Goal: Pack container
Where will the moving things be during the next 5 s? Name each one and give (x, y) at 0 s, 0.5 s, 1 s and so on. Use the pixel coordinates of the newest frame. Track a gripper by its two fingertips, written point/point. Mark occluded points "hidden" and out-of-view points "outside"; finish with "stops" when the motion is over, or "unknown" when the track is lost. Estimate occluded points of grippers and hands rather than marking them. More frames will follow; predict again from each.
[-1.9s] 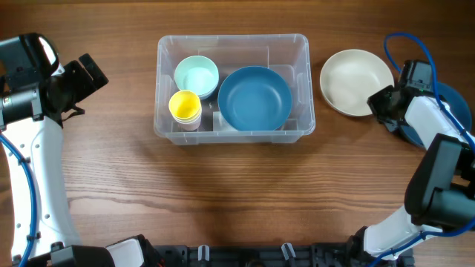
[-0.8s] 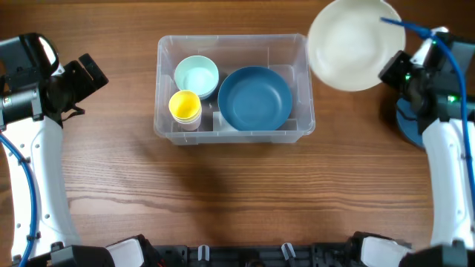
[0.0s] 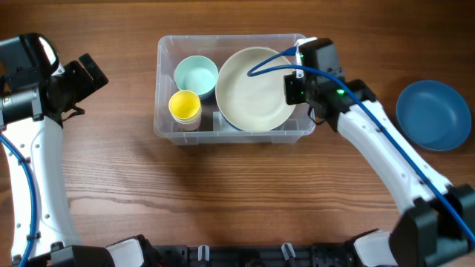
dark blue bowl: (433, 116) (433, 116) (433, 116) (433, 116) (433, 116) (433, 116) (433, 116) (433, 116) (432, 113) (413, 110) (384, 83)
robot's right gripper: (295, 80)/(295, 80) (284, 82)/(297, 80) (296, 76)/(314, 75) (425, 103)/(440, 117) (446, 135)/(455, 151) (439, 136)/(447, 151) (431, 140)/(438, 156) (429, 139)/(436, 155) (431, 144)/(433, 150) (427, 143)/(427, 143) (440, 104)/(440, 105)

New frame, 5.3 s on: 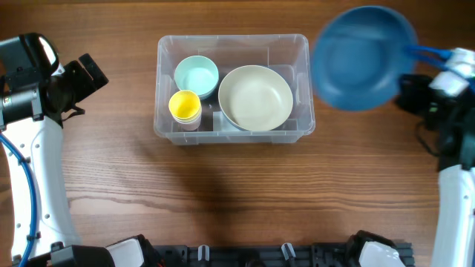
dark blue bowl: (364, 58) (261, 84) (257, 93) stops
robot's right gripper: (394, 76)/(394, 76) (298, 74)/(298, 74) (295, 84)/(295, 83) (282, 81)/(305, 77) (334, 51)/(377, 55) (336, 52)/(380, 56) (336, 52)/(380, 56) (366, 52)/(418, 58) (411, 147)/(469, 148) (359, 131)/(402, 132) (343, 131)/(382, 131)

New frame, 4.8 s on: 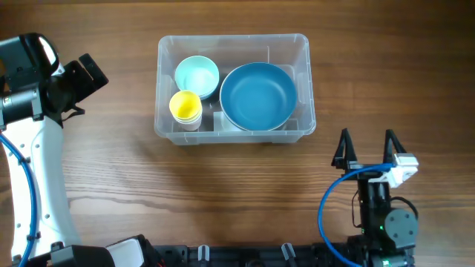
robot's left gripper: (64, 94)/(99, 71) (64, 94)/(99, 71) (64, 94)/(99, 71) (64, 94)/(99, 71) (64, 94)/(99, 71) (67, 82)/(112, 64) (57, 141)/(116, 149) (82, 181)/(132, 187) (111, 142)/(153, 143) (126, 138)/(164, 138) (126, 141)/(163, 140)
robot's right gripper: (347, 129)/(387, 130) (340, 133)/(380, 133) (336, 136)/(376, 135) stops

